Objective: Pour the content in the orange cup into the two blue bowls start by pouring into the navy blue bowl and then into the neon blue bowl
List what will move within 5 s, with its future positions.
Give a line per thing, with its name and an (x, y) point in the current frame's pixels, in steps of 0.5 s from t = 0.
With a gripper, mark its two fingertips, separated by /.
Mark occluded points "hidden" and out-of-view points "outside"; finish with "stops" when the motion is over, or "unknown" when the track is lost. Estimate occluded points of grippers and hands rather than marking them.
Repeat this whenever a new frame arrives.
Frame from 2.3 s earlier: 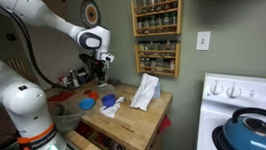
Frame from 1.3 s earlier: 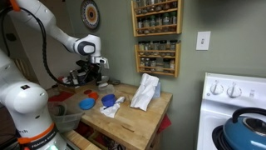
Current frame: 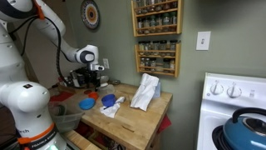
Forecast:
orange cup: (94, 96) (94, 96) (94, 96) (94, 96) (93, 96) (94, 92) (96, 86) (101, 84) (106, 89) (109, 91) (110, 92)
gripper: (96, 91)/(89, 89) (99, 94)/(91, 92) (99, 96)/(92, 95) (98, 98)/(94, 96) (96, 97)/(96, 97) (97, 95)/(97, 94) (99, 85)/(99, 85) (104, 82)/(104, 82) (108, 86)/(108, 86) (111, 89)/(111, 89) (111, 89)/(111, 89)

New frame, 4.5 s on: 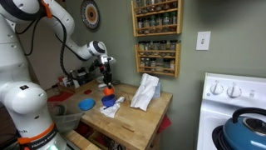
gripper: (111, 89)/(110, 89) (111, 89)/(111, 89) (112, 88)/(112, 88) (112, 88)/(112, 88) (112, 87)/(112, 87) (111, 86)/(111, 86) (111, 84)/(111, 85) (110, 84)/(110, 84) (110, 83)/(110, 84) stops

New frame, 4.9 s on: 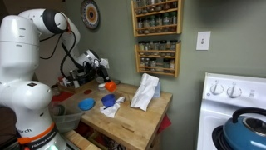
orange cup: (111, 86) (104, 87) (98, 87) (89, 89) (85, 91) (84, 91) (82, 90) (82, 89) (83, 88) (84, 87) (86, 89)
gripper: (110, 82)/(110, 82) (109, 81)/(108, 82) (100, 82)/(100, 83) (91, 84)/(91, 84) (88, 86)/(88, 86) (87, 86)/(87, 86) (84, 85)/(84, 86) (85, 83)/(84, 83) (85, 83)/(85, 83) (86, 82)/(86, 82) (90, 84)/(89, 84)

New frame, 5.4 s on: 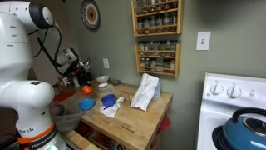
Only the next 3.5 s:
orange cup: (87, 90) (87, 92) (89, 93) (87, 93) (86, 95) stops
gripper: (90, 86)/(90, 86) (90, 89)/(90, 89) (91, 90)/(91, 90) (89, 92)/(89, 92) (88, 95)/(88, 95) (90, 93)/(87, 92) (88, 84)/(81, 83) unknown

